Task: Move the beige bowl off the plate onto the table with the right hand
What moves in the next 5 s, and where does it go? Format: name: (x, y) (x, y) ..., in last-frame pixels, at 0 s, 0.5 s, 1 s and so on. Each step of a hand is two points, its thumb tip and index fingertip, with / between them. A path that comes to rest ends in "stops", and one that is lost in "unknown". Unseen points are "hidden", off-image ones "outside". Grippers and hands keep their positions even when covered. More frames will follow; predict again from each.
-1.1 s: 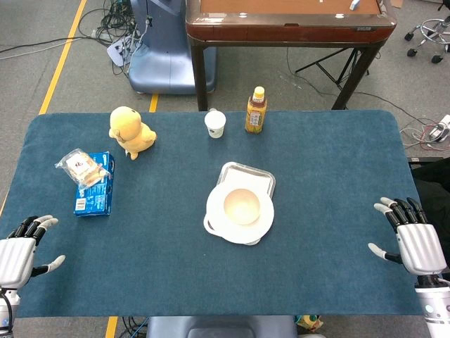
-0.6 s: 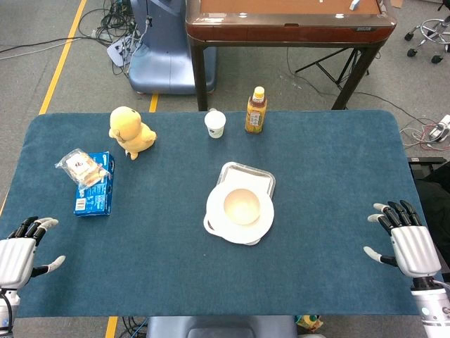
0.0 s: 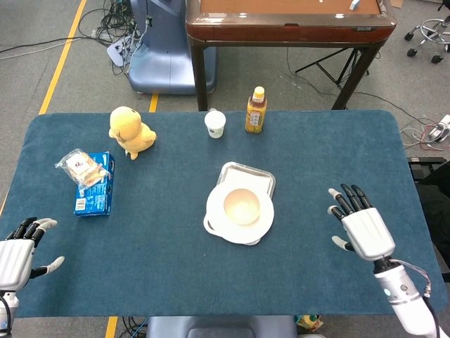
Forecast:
beige bowl: (242, 206) (242, 206) (242, 206) (242, 206) (242, 206) (242, 207) (246, 207) (259, 203) (268, 199) (284, 206) (290, 216)
left robot hand: (63, 258)/(56, 223) (60, 258)/(53, 223) (56, 258)/(47, 223) (54, 258)/(45, 223) stops
right robot hand: (333, 238)/(329, 212) (295, 226)/(287, 203) (271, 226)/(261, 205) (264, 226)/(253, 207) (257, 225)/(248, 209) (255, 226)/(246, 211) (254, 224)/(247, 211) (254, 223)/(247, 211) (259, 221)/(253, 208) (274, 228)/(270, 215) (282, 239)/(278, 224)

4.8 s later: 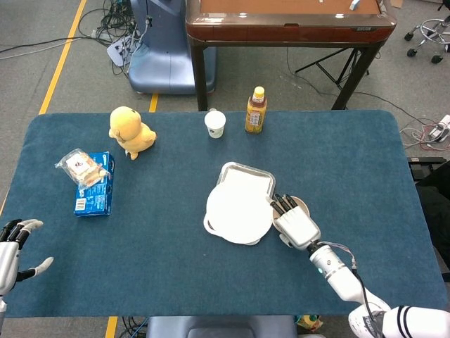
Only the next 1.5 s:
left robot hand: (53, 258)/(43, 224) (53, 258)/(43, 224) (54, 258)/(46, 227) (63, 259)/(56, 231)
right robot hand: (281, 235)/(277, 223) (284, 246)/(278, 227) (297, 237)/(290, 213) (347, 244)/(349, 219)

